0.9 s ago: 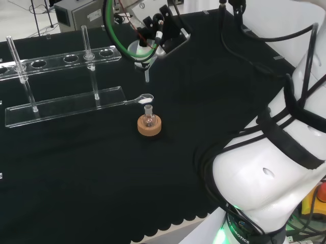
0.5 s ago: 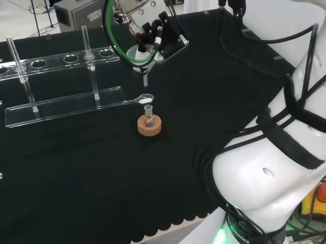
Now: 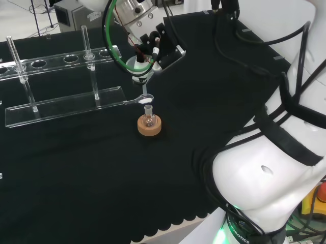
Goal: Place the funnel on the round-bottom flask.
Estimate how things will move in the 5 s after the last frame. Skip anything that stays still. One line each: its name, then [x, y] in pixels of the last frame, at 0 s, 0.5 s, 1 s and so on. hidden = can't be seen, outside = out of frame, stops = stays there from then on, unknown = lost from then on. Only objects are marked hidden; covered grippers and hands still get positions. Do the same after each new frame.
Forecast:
translucent plastic funnel: [142, 72] [143, 77] [145, 82] [146, 85] [147, 86] [145, 89] [146, 90] [147, 92] [148, 93] stops
robot's hand: [145, 68] [146, 77] [148, 79] [148, 79] [150, 81] [147, 84] [148, 85] [149, 87] [151, 88] stops

